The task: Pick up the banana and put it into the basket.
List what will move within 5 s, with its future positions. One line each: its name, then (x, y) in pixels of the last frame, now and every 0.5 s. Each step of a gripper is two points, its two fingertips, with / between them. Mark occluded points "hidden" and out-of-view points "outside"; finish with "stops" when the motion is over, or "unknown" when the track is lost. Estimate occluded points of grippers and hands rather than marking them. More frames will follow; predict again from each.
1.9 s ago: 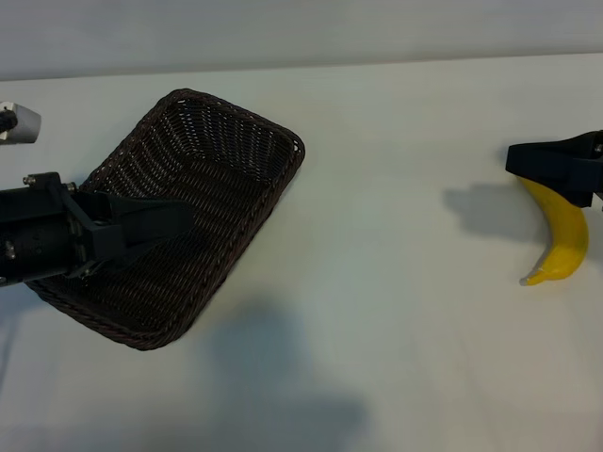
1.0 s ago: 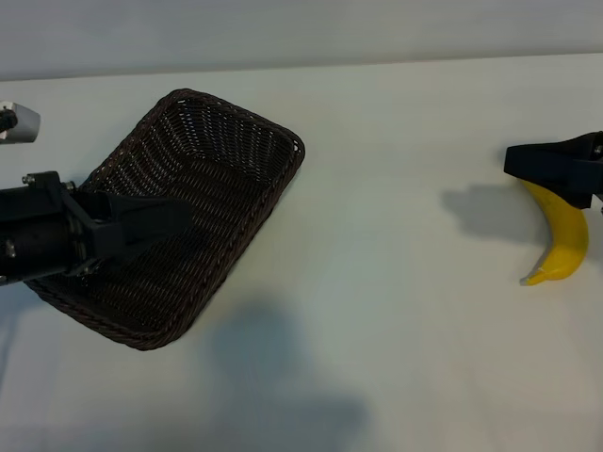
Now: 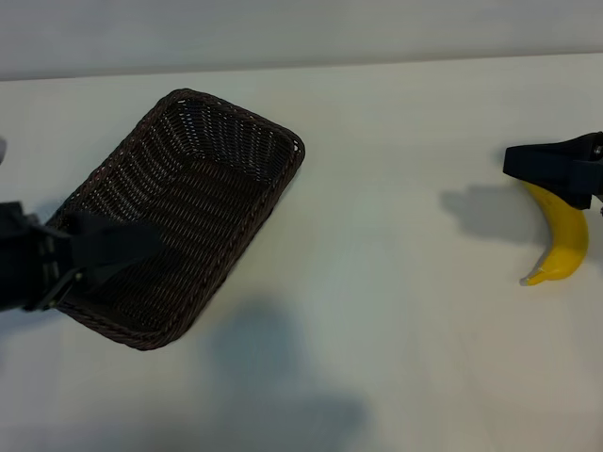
dark brown wicker basket: (165, 219) (165, 219) (165, 219) (165, 219) (165, 219) (165, 219) (166, 218) (171, 214) (182, 209) (194, 205) (209, 198)
robot's left gripper: (116, 246)/(149, 238) (44, 293)/(85, 273) (50, 307)/(89, 282) (53, 318)/(92, 292) (48, 319)/(85, 290) (59, 325)/(95, 294) (70, 319)/(103, 288) (86, 314)/(117, 283) (99, 316)/(129, 287) (112, 297)/(122, 286) (111, 258)/(120, 251)

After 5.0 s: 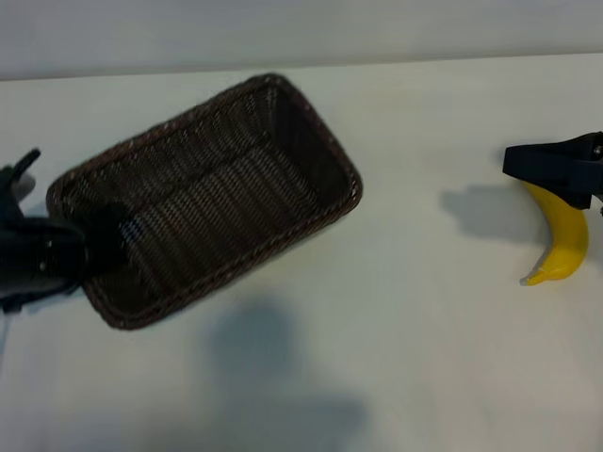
dark brown wicker basket: (204, 201) (255, 163) (274, 158) (292, 176) (301, 183) (305, 186) stops
robot's left gripper: (109, 266)/(118, 258) (143, 202)/(153, 198) (169, 190)/(178, 186) (191, 192)/(201, 189) (200, 200)/(210, 197) (199, 200)/(212, 196) (189, 202)/(222, 193) (186, 206)/(222, 196) (179, 192)/(215, 183) (152, 174)/(192, 168) (108, 181)/(152, 183)
robot's right gripper: (511, 161)/(532, 160) (512, 155)/(533, 155) (524, 135)/(547, 138) stops

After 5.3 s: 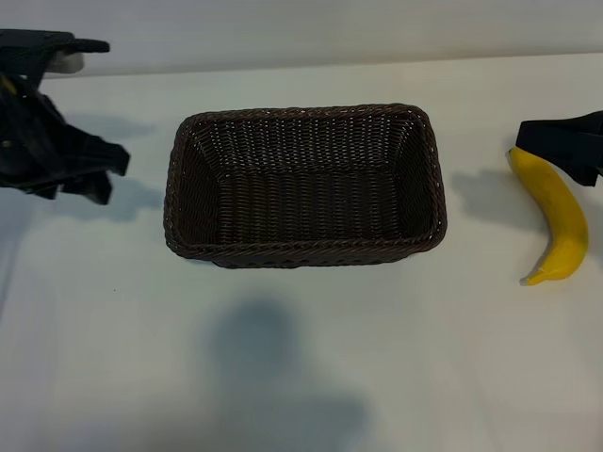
robot's left gripper: (57, 187)/(105, 192) (36, 210)/(86, 217) (0, 272)/(55, 279) outside/(18, 368) outside outside outside outside outside stops
robot's right gripper: (525, 135)/(548, 138) (525, 138)/(548, 140) (525, 138)/(548, 141) (525, 138)/(548, 141) (525, 138)/(548, 141) (525, 139)/(548, 142) (525, 139)/(548, 142) (525, 139)/(548, 142) (525, 139)/(548, 142) (543, 128)/(570, 129) (567, 102)/(599, 98)

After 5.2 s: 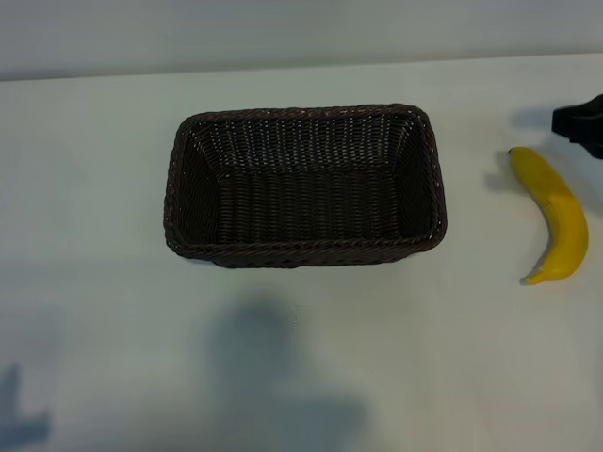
yellow banana: (557, 215) (557, 215) (557, 215) (557, 215) (557, 215) (559, 214) (569, 198) (580, 157) (556, 117) (472, 91) (395, 88)
robot's right gripper: (559, 121)/(590, 119) (548, 162)/(583, 159) (541, 186)/(582, 178) (548, 194)/(590, 183) (549, 202)/(591, 191) (545, 222)/(582, 213) (555, 220)/(584, 213) (576, 148)/outside (545, 128)/(576, 118) (461, 68)/(490, 51) (381, 91)/(402, 69)

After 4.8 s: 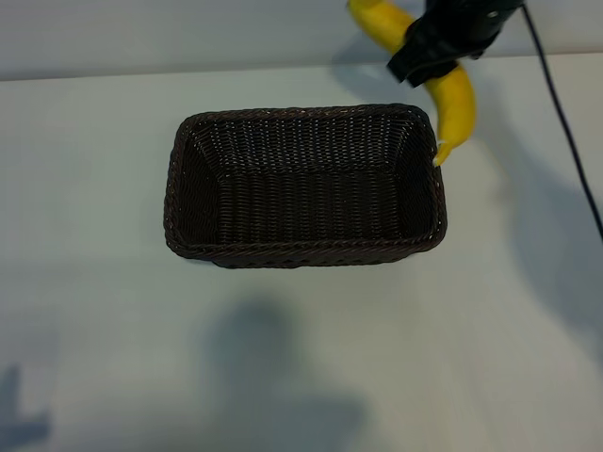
yellow banana: (427, 70) (348, 114) (319, 159) (322, 175) (322, 187) (322, 195) stops
robot's right gripper: (412, 78)/(437, 60) (335, 119)/(348, 93) (314, 168)/(318, 139) (317, 183)/(320, 155) (320, 199)/(323, 172) (323, 203)/(326, 165) (325, 155)/(332, 115) (352, 119)/(366, 79) (467, 64)/(498, 35) (564, 45)/outside (592, 15)/outside

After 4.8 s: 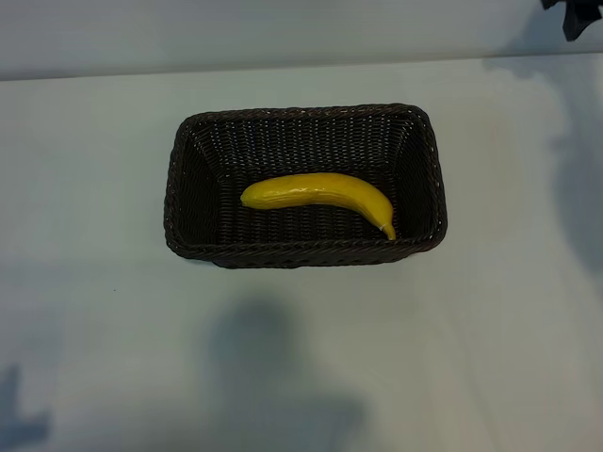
robot's right gripper: (575, 32)/outside outside outside outside outside outside outside outside outside outside outside

